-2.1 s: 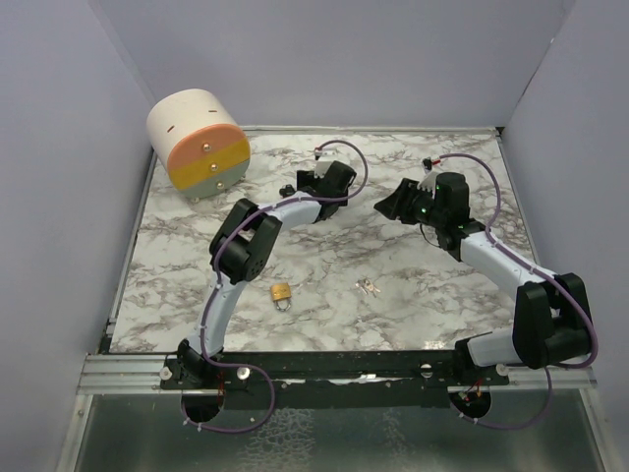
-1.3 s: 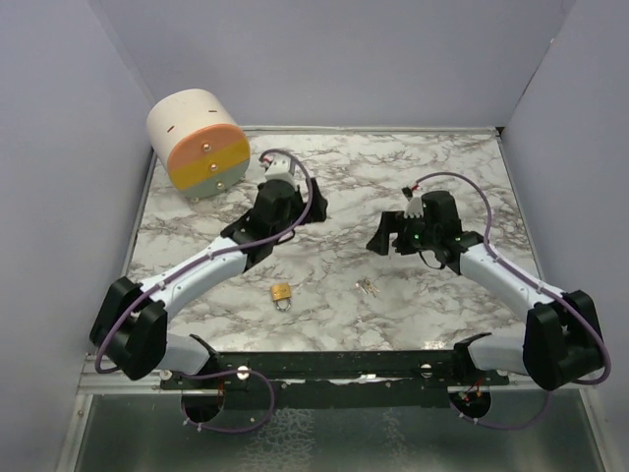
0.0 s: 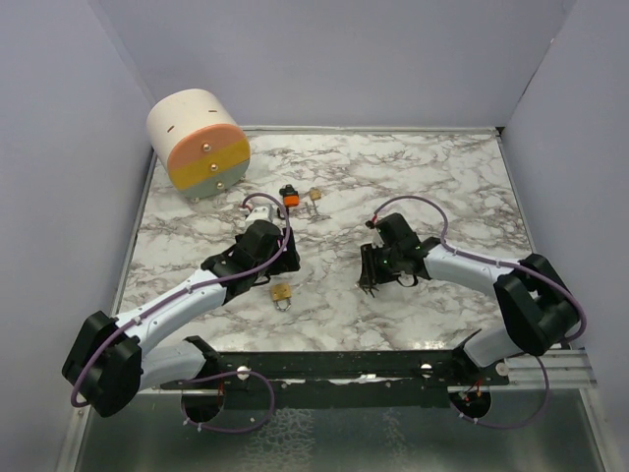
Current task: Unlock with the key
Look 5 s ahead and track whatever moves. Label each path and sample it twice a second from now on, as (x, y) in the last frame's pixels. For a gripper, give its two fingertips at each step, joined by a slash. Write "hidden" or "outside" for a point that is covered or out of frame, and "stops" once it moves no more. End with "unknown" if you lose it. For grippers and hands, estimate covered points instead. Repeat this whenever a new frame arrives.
small silver keys: (368, 287) (367, 287) (364, 281) (361, 265) (356, 246) (350, 226) (349, 216) stops
robot's left gripper: (268, 261)/(298, 258) (268, 262)/(298, 258) (276, 258)/(305, 256) (291, 249)/(316, 250) (301, 240)/(325, 245) (313, 231)/(333, 241) (323, 218)/(341, 231) (335, 213)/(349, 226) (341, 213)/(351, 224) (347, 216)/(350, 219) (347, 217)/(348, 218)
robot's right gripper: (361, 282)/(370, 280) (365, 280)/(367, 279) (366, 277)/(367, 276) (362, 259)/(363, 258) (357, 243)/(358, 242) (353, 219)/(354, 219) (351, 206)/(352, 206) stops

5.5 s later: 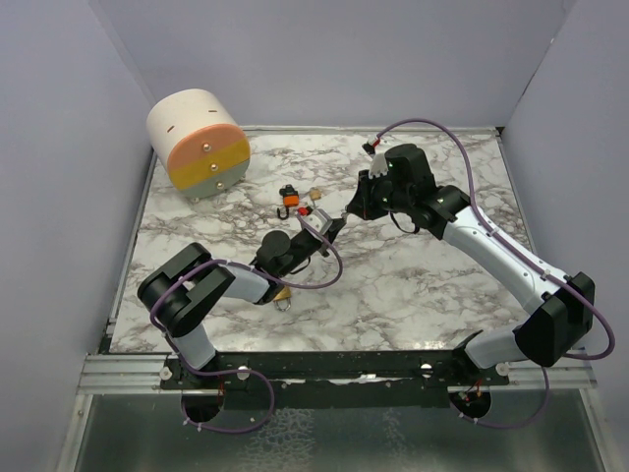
small silver keys: (345, 213) (345, 211) (345, 211) (348, 223) (353, 228) (354, 228) (354, 227) (356, 228) (357, 223) (363, 229) (364, 231)
robot's left gripper: (346, 220)/(346, 221) (342, 220)/(343, 220) (341, 215)/(341, 216) (347, 231)/(347, 231) (350, 240)/(351, 240) (355, 235)/(355, 236) (355, 236)/(355, 236) (354, 234)/(355, 236) (324, 211)/(347, 226) (280, 256)/(313, 259) (266, 291)/(301, 288)
robot's right gripper: (348, 208)/(349, 207) (354, 207)/(357, 206) (369, 206)/(387, 201) (362, 209)/(370, 202) (356, 219)/(360, 213) (354, 219)/(356, 215) (353, 219)/(354, 216) (353, 219)/(353, 218) (357, 213)/(358, 212) (363, 220)/(363, 220) (364, 223)/(365, 222)

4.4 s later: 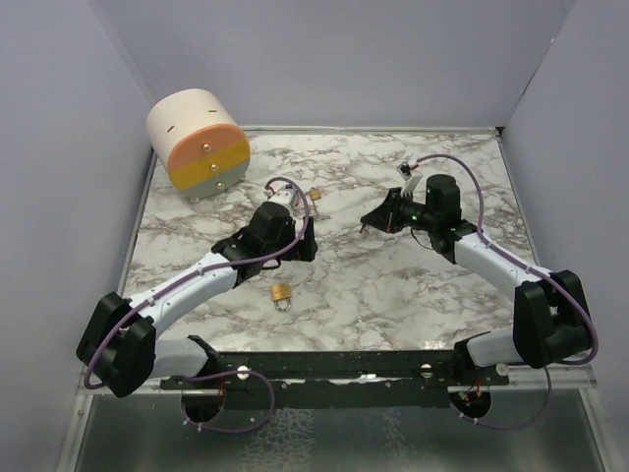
large brass padlock: (281, 296) (281, 296) (281, 296) hidden hidden hidden hidden (344, 236) stops
robot's left gripper: (285, 244)/(317, 248) (267, 287)/(302, 285) (265, 297)/(299, 292) (268, 299)/(297, 294) (273, 297)/(289, 294) (298, 273)/(314, 275) (335, 238)/(349, 247) (339, 234)/(352, 245) stops

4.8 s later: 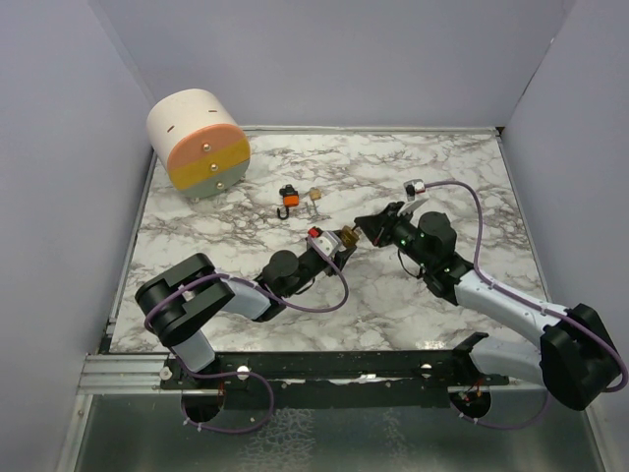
large brass padlock: (346, 238) (345, 236) (345, 234) (344, 231) (343, 229) (343, 225) (343, 220) hidden hidden hidden hidden
robot's left gripper: (344, 233)/(356, 245) (343, 232)/(355, 244) (343, 227)/(354, 240) (340, 220)/(352, 233) (342, 219)/(353, 233) (338, 211)/(350, 223) (338, 208)/(351, 219) (331, 212)/(345, 220) (329, 215)/(343, 222) (320, 202)/(336, 206) (327, 186)/(343, 186)
robot's right gripper: (357, 218)/(358, 217) (356, 219)/(357, 219) (352, 215)/(353, 215) (349, 216)/(350, 216) (350, 216)/(351, 216) (344, 209)/(345, 208) (344, 207)/(345, 207) (340, 208)/(341, 208) (343, 211)/(344, 212) (342, 228)/(353, 231) (353, 228)/(371, 230)

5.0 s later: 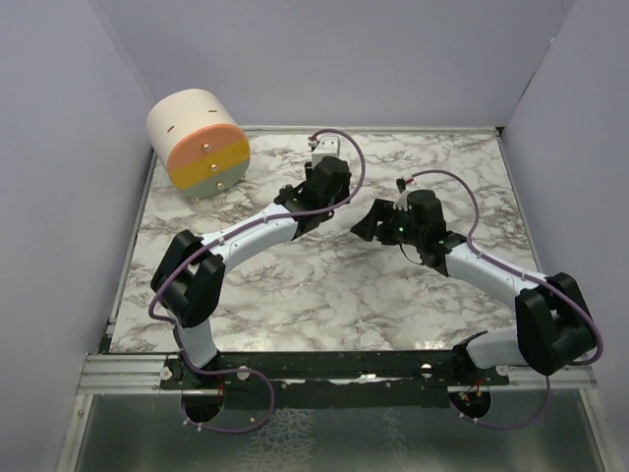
robot's left gripper: (327, 186)/(343, 186) (336, 192)/(352, 191) (335, 198)/(351, 196) (339, 194)/(354, 192) (343, 191)/(359, 190) (355, 193)/(370, 192) (343, 190)/(359, 188) (338, 192)/(354, 190) (346, 191)/(361, 188) (342, 198)/(356, 196) (337, 173)/(353, 171)
robot's right gripper: (353, 227)/(371, 230) (353, 214)/(367, 218) (354, 209)/(366, 215) (355, 206)/(367, 212) (360, 201)/(374, 207) (354, 200)/(369, 207) (365, 195)/(382, 202) (360, 201)/(375, 205) (355, 207)/(368, 211) (361, 204)/(373, 211) (387, 188)/(402, 195)

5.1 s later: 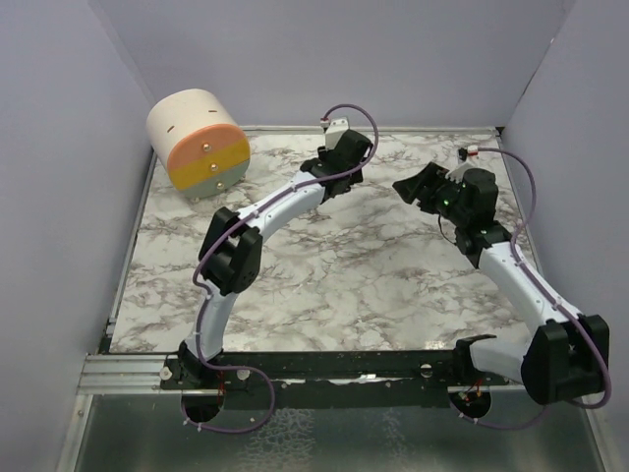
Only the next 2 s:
robot's left gripper: (336, 174)/(351, 172) (329, 194)/(344, 194) (337, 198)/(351, 198) (341, 199)/(355, 198) (337, 196)/(367, 195)
robot's right gripper: (395, 184)/(412, 190) (406, 186)/(425, 192) (411, 184)/(430, 190) (412, 187)/(432, 193) (412, 190)/(433, 196)

